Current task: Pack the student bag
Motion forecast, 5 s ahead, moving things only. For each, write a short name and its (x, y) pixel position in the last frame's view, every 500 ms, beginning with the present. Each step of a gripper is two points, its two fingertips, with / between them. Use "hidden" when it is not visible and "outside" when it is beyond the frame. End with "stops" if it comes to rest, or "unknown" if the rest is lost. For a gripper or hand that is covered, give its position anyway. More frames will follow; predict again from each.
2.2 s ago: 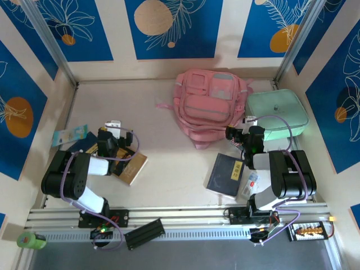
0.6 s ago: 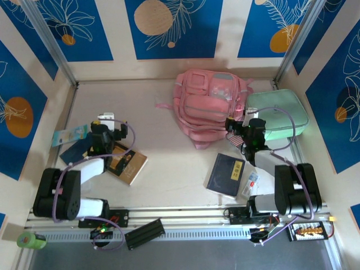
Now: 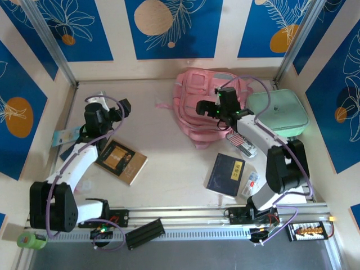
pink backpack: (209, 105) (207, 105) (191, 107) (184, 107) (184, 107) (180, 106) (174, 105) stops
robot's left gripper: (108, 108)/(125, 101) (117, 119)/(133, 111) (124, 124)/(139, 116) (157, 129)/(169, 124) (163, 119)/(175, 114) (149, 122)/(161, 117) (139, 118)/(152, 113) (164, 129)/(176, 127) (180, 139)/(190, 138) (184, 130)/(189, 130) (183, 130)/(188, 130)
robot's right gripper: (201, 107)/(219, 110) (192, 118)/(208, 124) (153, 119)/(166, 124) (192, 109)/(205, 116) (205, 113)/(217, 122) (198, 117)/(209, 124) (200, 123)/(207, 130) (197, 123)/(201, 128) (198, 121)/(199, 122) (196, 119)/(196, 119) (195, 118)/(196, 118)

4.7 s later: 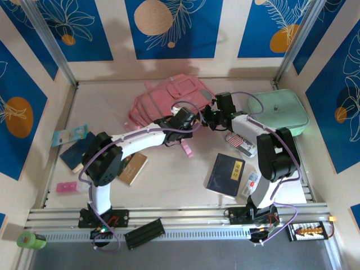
pink backpack: (172, 105) (172, 105) (172, 105) (172, 106) (174, 106) (175, 106) (175, 106) (175, 106) (177, 106) (180, 107) (184, 109)
robot's left gripper: (182, 131)/(187, 130) (183, 129)/(188, 129) (183, 131)/(184, 131) (174, 134)/(175, 134) (156, 140)/(160, 140) (164, 137)/(172, 137) (172, 135)/(176, 136) (172, 137)/(172, 137) (154, 138)/(154, 138) (166, 137)/(166, 137) (179, 139)/(180, 139)
robot's right gripper: (195, 118)/(196, 119) (195, 117)/(196, 118) (196, 119)/(196, 119) (198, 119)/(198, 119) (200, 118)/(200, 118) (199, 117)/(200, 117) (199, 117)/(200, 118) (199, 117)/(200, 117) (204, 117)/(204, 117) (207, 112)/(211, 115) (207, 119)/(215, 126)

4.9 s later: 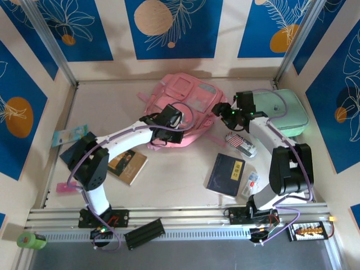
robot's left gripper: (179, 138)/(180, 138) (178, 143)/(178, 143) (177, 145)/(178, 145) (176, 146)/(180, 147) (174, 145)/(175, 145) (165, 142)/(165, 142) (180, 142)/(181, 142) (183, 144)/(183, 144) (181, 145)/(181, 145) (159, 143)/(160, 143) (173, 139)/(174, 139)
robot's right gripper: (214, 112)/(221, 119) (195, 132)/(201, 138) (194, 133)/(196, 135) (194, 132)/(195, 134) (196, 132)/(197, 133) (199, 124)/(200, 125) (208, 124)/(215, 132) (193, 131)/(200, 142) (194, 138)/(196, 141) (203, 137)/(204, 137) (209, 123)/(216, 130)

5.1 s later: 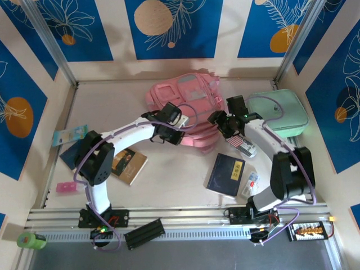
pink backpack: (187, 110) (189, 110) (188, 110) (187, 109) (187, 106) (183, 107) (179, 106) stops
dark blue notebook with yellow label: (226, 175) (226, 175) (226, 175) (226, 175) (226, 175) (226, 175) (226, 175) (224, 174) (217, 166) (210, 160) (210, 160)
robot's left gripper: (179, 140)/(180, 140) (185, 144)/(186, 144) (185, 144)/(185, 145) (171, 141)/(171, 141) (157, 126)/(157, 126) (148, 118)/(148, 118) (133, 115)/(146, 115) (143, 125)/(160, 123) (160, 131)/(177, 130) (187, 147)/(204, 148) (194, 153)/(207, 154)
robot's right gripper: (211, 122)/(220, 131) (204, 136)/(215, 149) (202, 136)/(211, 145) (207, 139)/(209, 141) (205, 133)/(207, 135) (186, 134)/(189, 137) (179, 125)/(189, 132) (212, 158)/(225, 164) (201, 147)/(212, 153) (214, 145)/(224, 150) (223, 156)/(230, 160)

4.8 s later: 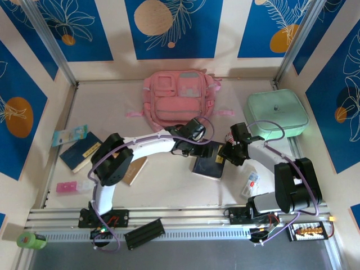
dark blue notebook with yellow label: (210, 160) (210, 160) (210, 160) (210, 160) (212, 159) (214, 157) (213, 158) (208, 144) (200, 122) (193, 101) (193, 99)
robot's left gripper: (195, 152)/(209, 154) (195, 152)/(205, 152) (196, 154)/(204, 154) (198, 154)/(204, 155) (201, 153)/(206, 152) (207, 148)/(210, 147) (206, 154)/(210, 154) (206, 152)/(207, 152) (188, 117)/(190, 116) (185, 103)/(186, 102) (188, 101)/(189, 100)
robot's right gripper: (222, 155)/(230, 160) (223, 158)/(228, 161) (223, 161)/(227, 163) (223, 161)/(226, 163) (224, 162)/(227, 164) (225, 163)/(226, 164) (225, 162)/(226, 163) (223, 154)/(228, 159) (218, 131)/(226, 141) (206, 114)/(208, 129) (200, 107)/(198, 120)

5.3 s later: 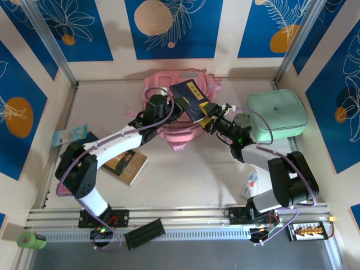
pink backpack: (179, 106) (179, 106) (179, 106) (179, 106) (179, 106) (179, 105) (179, 104) (180, 105) (183, 109) (185, 112) (187, 113)
dark blue notebook with yellow label: (192, 100) (194, 100) (196, 105) (219, 111) (222, 119) (222, 119) (223, 119) (223, 120) (222, 122) (221, 124) (200, 111)
robot's left gripper: (187, 103)/(187, 102) (185, 103)/(186, 102) (180, 109)/(187, 103) (165, 108)/(184, 111) (169, 111)/(180, 124) (171, 110)/(178, 120) (172, 111)/(178, 121) (177, 118)/(177, 119) (180, 106)/(180, 106) (183, 99)/(183, 99) (185, 97)/(185, 98)
robot's right gripper: (201, 105)/(199, 114) (202, 105)/(202, 109) (205, 112)/(205, 113) (225, 119)/(225, 120) (228, 126)/(228, 127) (230, 125)/(230, 126) (231, 124)/(231, 126) (231, 126)/(232, 127) (237, 128)/(237, 129) (226, 130)/(227, 131) (204, 115)/(205, 116)

